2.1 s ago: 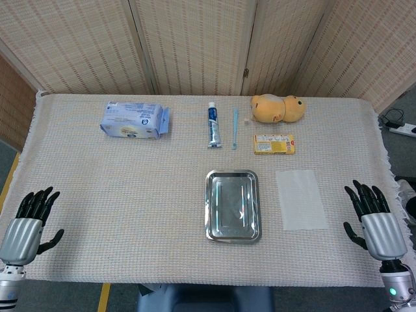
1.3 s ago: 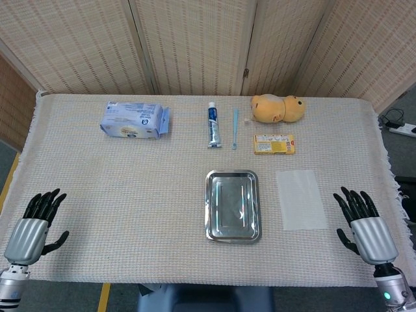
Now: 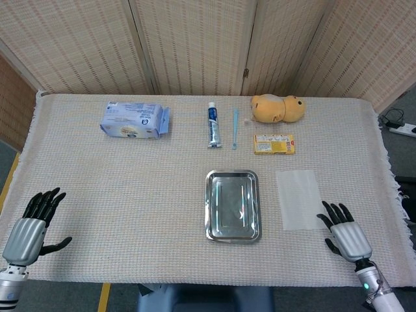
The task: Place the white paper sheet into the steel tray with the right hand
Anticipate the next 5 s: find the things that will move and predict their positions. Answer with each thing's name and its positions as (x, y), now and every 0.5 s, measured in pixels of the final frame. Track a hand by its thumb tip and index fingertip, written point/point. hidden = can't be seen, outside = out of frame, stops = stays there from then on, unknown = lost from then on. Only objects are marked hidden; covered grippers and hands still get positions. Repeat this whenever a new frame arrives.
white paper sheet: (302, 200) (302, 200) (301, 199) (300, 197) (300, 197) (299, 197) (298, 196) (298, 194) (294, 194) (279, 191) (249, 197)
left robot hand: (71, 238)/(66, 193) (71, 239)/(66, 194) (70, 238)/(64, 193) (68, 237)/(62, 192) (67, 235)/(60, 191) (66, 235)/(59, 191) (66, 235)/(58, 191) (66, 235)/(58, 191) (64, 234)/(56, 191) (62, 233)/(52, 188) (57, 230)/(45, 185)
right robot hand: (326, 239)/(317, 215) (320, 237)/(311, 214) (318, 232)/(308, 211) (315, 226)/(307, 207) (314, 225)/(310, 214) (313, 226)/(312, 220) (312, 224)/(313, 221) (309, 220)/(311, 218) (300, 212)/(302, 210) (281, 193)/(283, 190) (259, 188)/(262, 186)

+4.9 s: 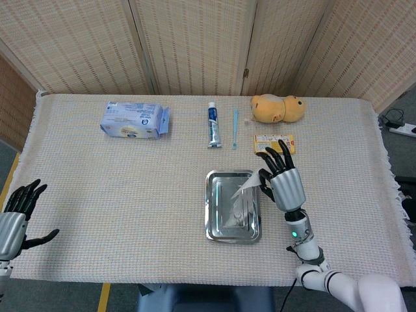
white paper sheet: (251, 197) (240, 196) (240, 201) (237, 202) (236, 207) (234, 205) (232, 203) (229, 206) stops
right robot hand: (261, 187)/(263, 185) (254, 194)/(256, 191) (262, 220)/(265, 218) (255, 228)/(257, 225) (247, 235)/(253, 232) (241, 234)/(250, 232) (238, 232)/(246, 230) (239, 236)/(245, 233) (239, 236)/(241, 224) (238, 235)/(234, 194) (235, 235)/(230, 197)

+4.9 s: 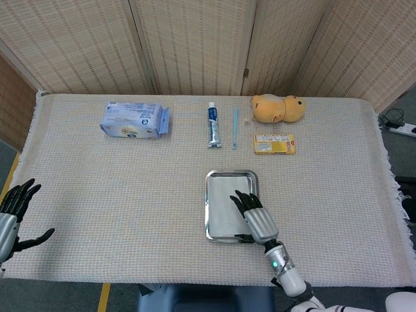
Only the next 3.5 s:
left robot hand: (54, 229)/(40, 185) (55, 229)/(42, 185) (55, 229)/(43, 185) (56, 229)/(44, 185) (56, 229)/(45, 185) (57, 229)/(45, 185) (57, 229)/(45, 185) (59, 230)/(49, 186)
right robot hand: (235, 235)/(230, 196) (236, 235)/(231, 198) (239, 234)/(230, 198) (240, 232)/(230, 197) (240, 234)/(229, 200) (244, 238)/(230, 203) (240, 237)/(223, 202) (265, 226)/(251, 192)

